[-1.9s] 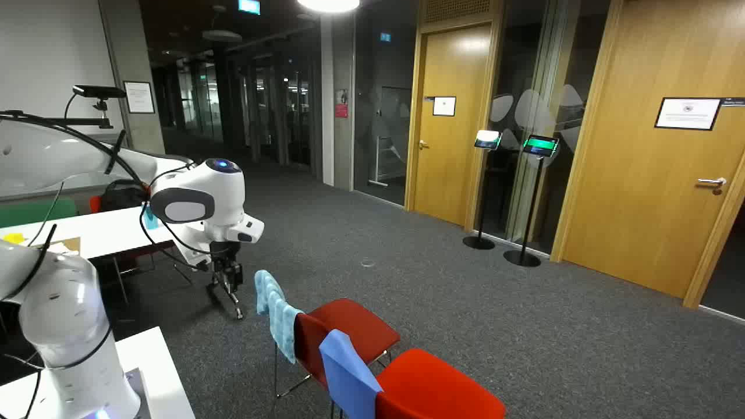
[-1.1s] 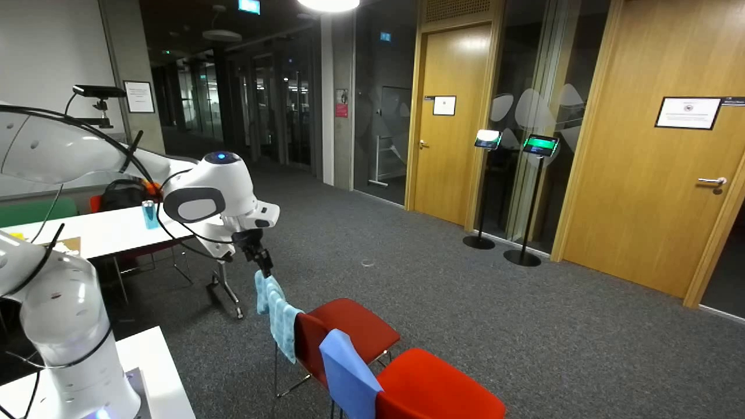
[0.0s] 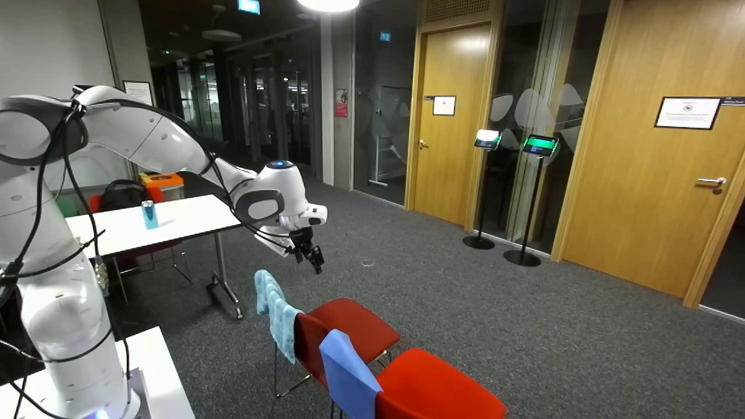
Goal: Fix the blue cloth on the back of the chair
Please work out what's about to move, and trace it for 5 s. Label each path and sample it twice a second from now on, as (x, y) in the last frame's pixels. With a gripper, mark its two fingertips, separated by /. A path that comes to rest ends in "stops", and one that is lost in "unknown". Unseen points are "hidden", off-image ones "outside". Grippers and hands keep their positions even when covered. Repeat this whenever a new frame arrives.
gripper: (319, 273)/(302, 262) (322, 275)/(303, 266) (337, 289)/(315, 283) (347, 298)/(323, 292) (347, 298)/(323, 292) (361, 308)/(336, 304) (366, 305)/(342, 303) (361, 308)/(338, 306) (354, 320)/(330, 316) (350, 326)/(326, 323) (350, 328)/(326, 326)

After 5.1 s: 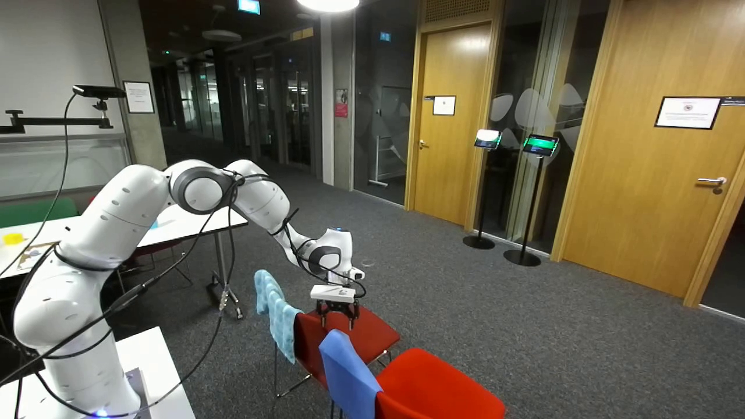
gripper: (351, 329)/(327, 326) (354, 330)/(329, 327) (356, 332)/(331, 330) (353, 336)/(335, 335) (344, 336)/(341, 336) (346, 331)/(346, 331) (352, 325)/(351, 325) (359, 323)/(348, 323) (364, 325)/(340, 325) stops

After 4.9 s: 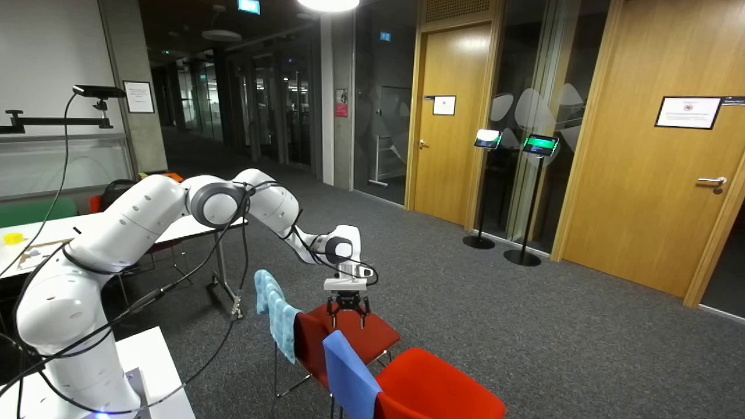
gripper: (362, 328)/(338, 328) (358, 334)/(337, 333) (350, 337)/(344, 337) (351, 332)/(351, 332) (360, 318)/(360, 318) (366, 318)/(360, 318) (372, 317)/(353, 318) (375, 316)/(351, 318) (375, 316)/(351, 318) (375, 306)/(352, 307) (368, 301)/(345, 302)

